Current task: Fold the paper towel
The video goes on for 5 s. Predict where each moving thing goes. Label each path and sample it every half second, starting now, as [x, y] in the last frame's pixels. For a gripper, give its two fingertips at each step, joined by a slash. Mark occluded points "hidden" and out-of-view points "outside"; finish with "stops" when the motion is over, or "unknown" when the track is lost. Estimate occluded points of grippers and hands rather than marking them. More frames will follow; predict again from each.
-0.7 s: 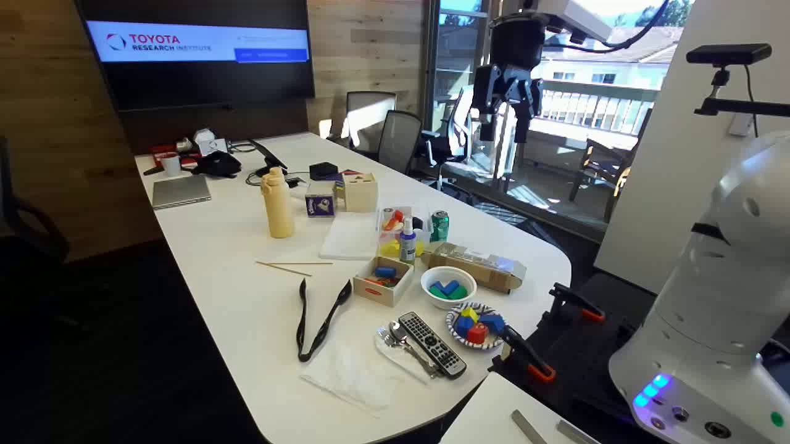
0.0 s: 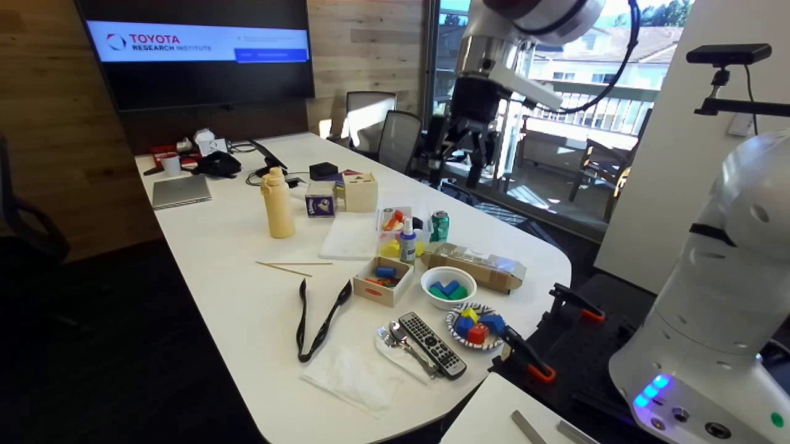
gripper: [468, 188]/[435, 185] [435, 287]/[397, 292] [415, 355]/[371, 364] [411, 378]/[370, 385] [407, 382]/[366, 388] [406, 385]/[368, 391] [395, 388]/[378, 391] [387, 381]/[386, 381] [390, 367]/[390, 367] [396, 354]/[396, 354] [392, 361]/[391, 361]

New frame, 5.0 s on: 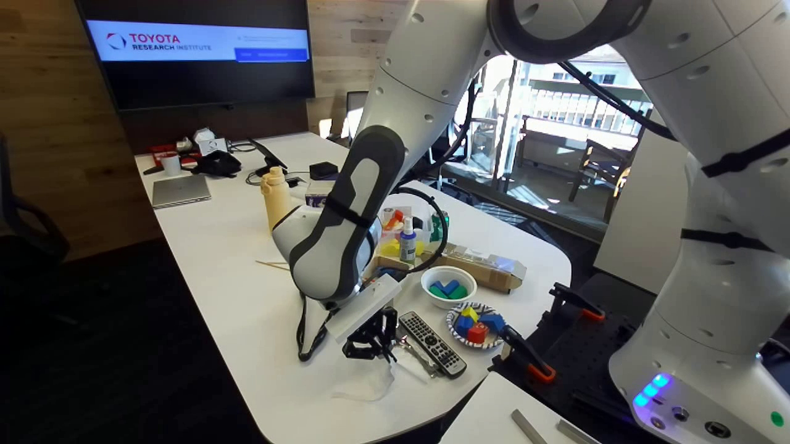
white paper towel: [362, 374] [349, 374] [340, 375] [338, 374] [339, 374] [341, 375] [343, 376] [347, 378] [356, 379] [368, 379] [372, 379]
gripper: [392, 361]/[391, 361] [374, 372]/[374, 373] [359, 367]/[356, 369] [356, 364]/[335, 386] [338, 353]/[305, 383] [342, 337]/[308, 362] [361, 344]/[328, 369] [365, 352]/[333, 378] [374, 356]/[342, 381] [393, 358]/[361, 382] [389, 346]/[356, 369]

